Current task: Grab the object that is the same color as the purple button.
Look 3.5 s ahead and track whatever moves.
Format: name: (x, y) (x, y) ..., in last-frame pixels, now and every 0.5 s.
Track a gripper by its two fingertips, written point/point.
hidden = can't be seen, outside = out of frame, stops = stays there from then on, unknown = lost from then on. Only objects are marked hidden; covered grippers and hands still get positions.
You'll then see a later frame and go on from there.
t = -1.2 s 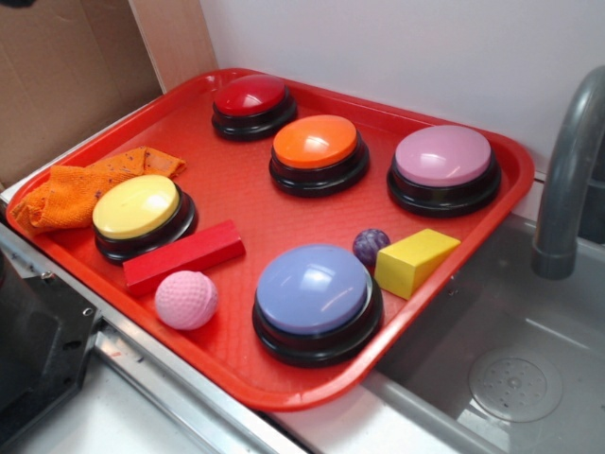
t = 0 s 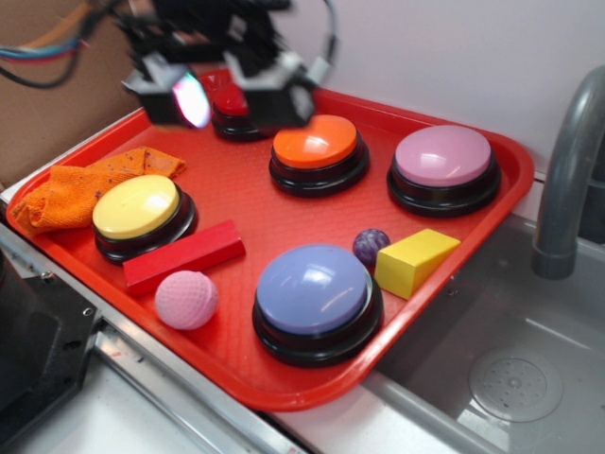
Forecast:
purple marbled ball: (372, 247) (372, 247) (372, 247) (374, 245) (376, 243) (336, 199) (269, 125) (216, 65)
robot's right gripper: (200, 127)/(283, 125) (308, 208)/(392, 204) (351, 238)/(433, 234) (368, 247)/(439, 240) (377, 248)/(422, 243) (365, 245)/(408, 243) (316, 146)/(358, 151) (204, 44)/(243, 55)

